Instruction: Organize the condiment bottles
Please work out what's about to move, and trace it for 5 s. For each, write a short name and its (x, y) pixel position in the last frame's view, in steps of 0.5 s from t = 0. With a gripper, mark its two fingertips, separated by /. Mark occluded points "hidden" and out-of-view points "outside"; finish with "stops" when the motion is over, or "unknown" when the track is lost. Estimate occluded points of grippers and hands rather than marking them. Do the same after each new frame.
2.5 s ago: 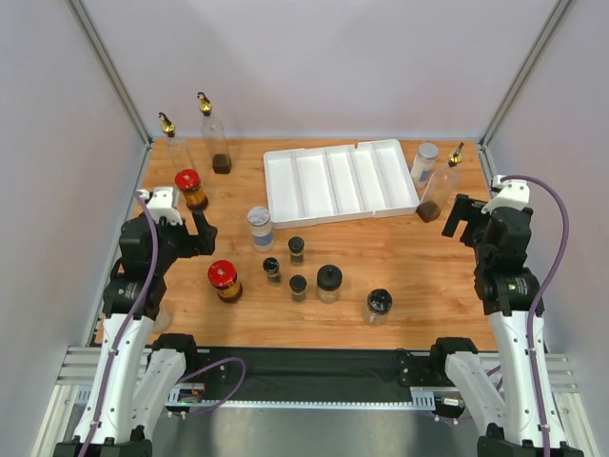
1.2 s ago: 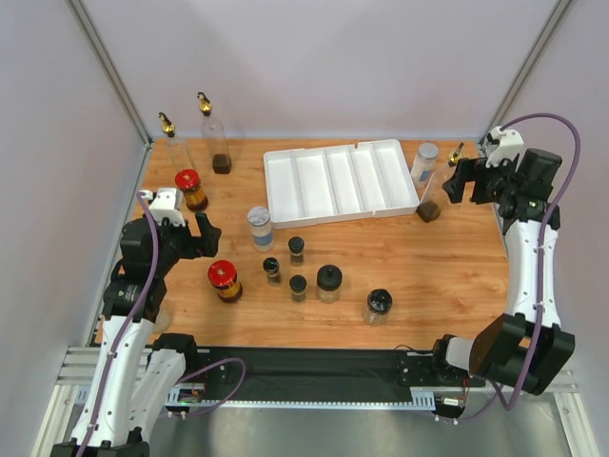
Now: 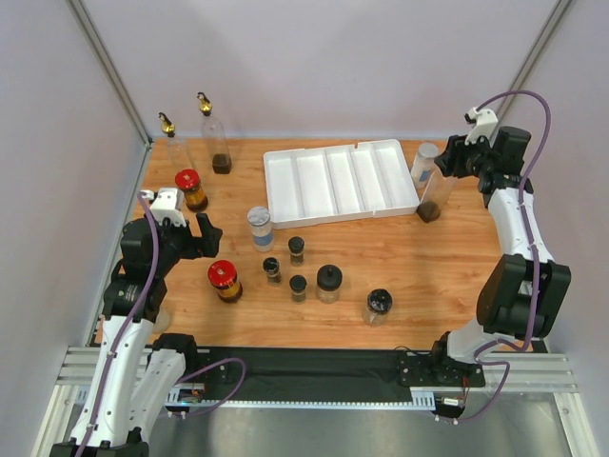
gold-spout glass bottle with brown sauce: (441, 187) (442, 189) (445, 188) (439, 177) (420, 160) (401, 144) (398, 134) stops
robot's right gripper: (437, 159)/(451, 156) (440, 163)/(451, 160) (444, 163)/(455, 161) (444, 153)/(455, 151) (420, 133)/(431, 129) (393, 116)/(403, 112) (391, 109)/(401, 105) (390, 108)/(400, 105) (390, 105)/(401, 102) (389, 105)/(408, 101) (389, 109)/(420, 103)

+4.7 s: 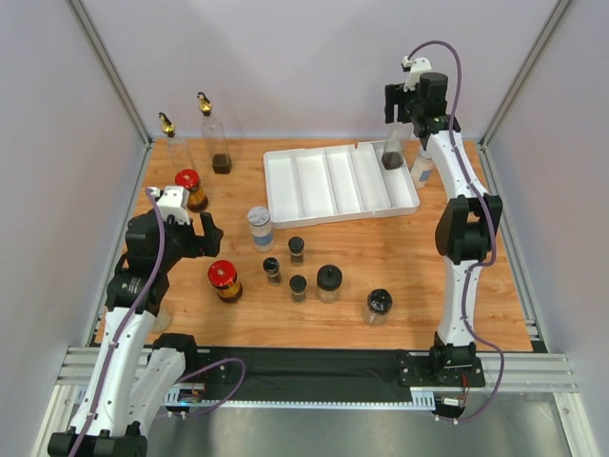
robot's left gripper: (189, 229)/(222, 232) (189, 228)/(222, 231) (188, 228)/(221, 231) (185, 214)/(219, 215) (175, 158)/(209, 152) (171, 140)/(201, 131) (160, 151)/(185, 141) (158, 140)/(181, 133) (160, 134)/(180, 129) (167, 131)/(179, 129) (165, 126)/(178, 123)
robot's right gripper: (388, 109)/(414, 105) (393, 111)/(425, 104) (402, 154)/(436, 140) (388, 219)/(415, 202) (385, 221)/(410, 203) stops

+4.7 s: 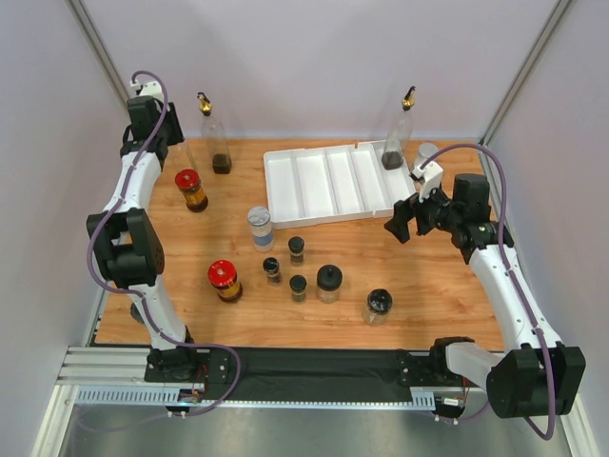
empty gold-spout glass bottle: (178, 153) (174, 146) (171, 139) (170, 131) (176, 130) (209, 130) (253, 135) (301, 145) (341, 157) (373, 166) (390, 168)
robot's left gripper: (168, 131)/(181, 128) (161, 118)/(174, 116) (154, 109)/(168, 107) (153, 99)/(167, 96) (161, 85)/(174, 84) (190, 86)/(204, 85) (247, 88)/(261, 89) (305, 106)/(317, 109) (350, 121)/(362, 125) (380, 130)/(392, 134) (396, 129)/(409, 133)
robot's right gripper: (385, 225)/(410, 207) (385, 225)/(410, 207) (385, 225)/(410, 207) (385, 226)/(410, 208) (385, 226)/(410, 208) (385, 227)/(410, 209) (385, 228)/(410, 209) (387, 227)/(412, 209) (402, 218)/(431, 204) (412, 213)/(443, 202) (413, 211)/(444, 201)

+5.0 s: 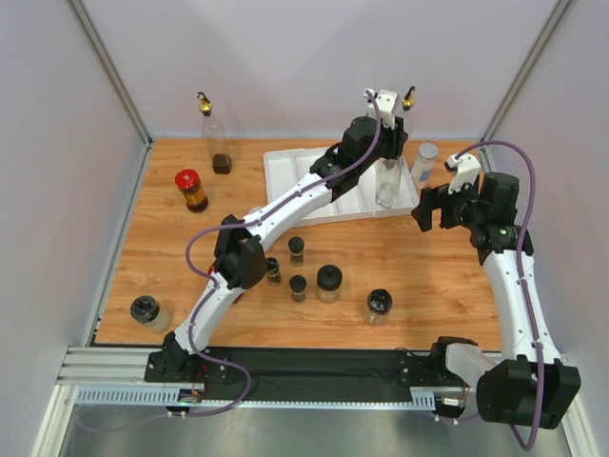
empty gold-spout glass bottle: (390, 169) (395, 168) (395, 171) (392, 172) (393, 173) (391, 177) (384, 184) (384, 183) (383, 184) (392, 169) (398, 156)
robot's left gripper: (395, 130)/(408, 133) (399, 124)/(412, 127) (400, 127)/(412, 129) (399, 130)/(412, 133) (401, 126)/(413, 128) (397, 133)/(409, 136) (387, 133)/(408, 137) (372, 126)/(404, 132) (364, 92)/(395, 100) (289, 126)/(321, 140) (205, 177)/(244, 191)
robot's right gripper: (413, 211)/(444, 201) (413, 211)/(444, 201) (409, 215)/(437, 199) (398, 196)/(419, 172) (376, 186)/(397, 162) (378, 177)/(389, 164) (371, 182)/(381, 169) (372, 178)/(382, 165) (372, 181)/(383, 169) (382, 168)/(395, 158) (389, 150)/(405, 142)

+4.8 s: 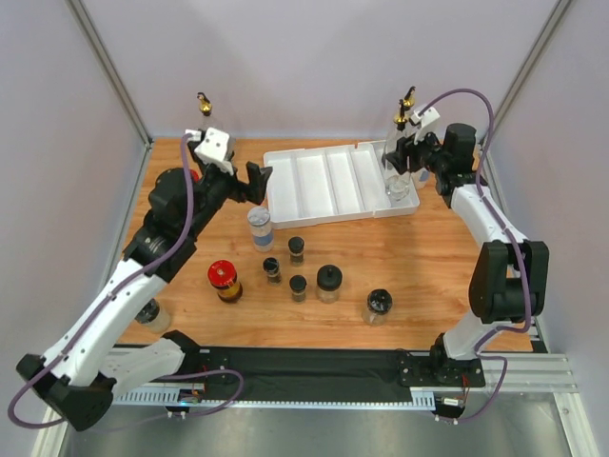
empty gold-spout glass bottle: (398, 158) (398, 152) (398, 147) stops
robot's left gripper: (235, 151)/(271, 166) (184, 205)/(223, 215) (169, 209)/(211, 216) (168, 208)/(209, 215) (169, 208)/(210, 215) (170, 209)/(210, 215) (170, 209)/(210, 215) (173, 208)/(213, 216) (185, 178)/(225, 186) (195, 153)/(227, 149) (194, 121)/(221, 117)
robot's right gripper: (388, 154)/(403, 144) (389, 145)/(405, 137) (390, 140)/(406, 134) (393, 135)/(409, 130) (392, 139)/(408, 134) (391, 137)/(407, 132) (388, 137)/(411, 130) (389, 135)/(418, 125) (400, 149)/(431, 137) (394, 174)/(422, 160) (389, 198)/(415, 179)

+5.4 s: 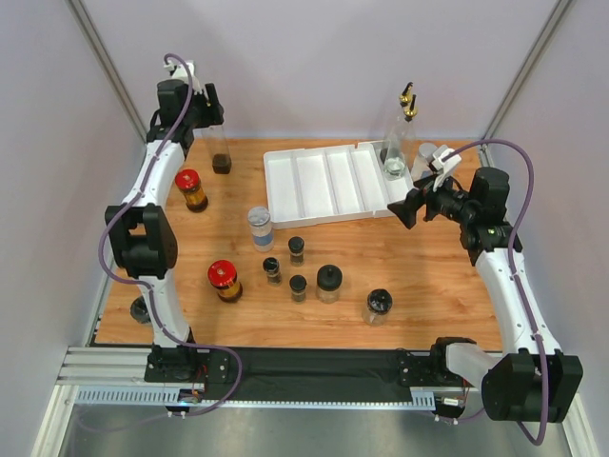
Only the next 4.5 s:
square gold-spout bottle with dark sauce: (215, 139) (216, 140) (217, 141) (210, 126) (215, 124) (256, 149) (301, 175) (338, 200) (361, 215) (367, 214)
robot's left gripper: (200, 111)/(223, 109) (203, 113)/(221, 112) (205, 113)/(217, 113) (198, 97)/(210, 98) (198, 93)/(211, 94) (245, 109)/(257, 112) (290, 140)/(301, 144) (341, 170)/(351, 174) (362, 179)/(372, 184) (367, 178)/(378, 182)
robot's right gripper: (388, 204)/(413, 183) (388, 206)/(412, 184) (388, 206)/(412, 184) (388, 209)/(412, 186) (386, 216)/(409, 191) (383, 224)/(403, 197) (382, 223)/(401, 195) (370, 228)/(386, 198) (357, 220)/(376, 194) (350, 221)/(370, 200)

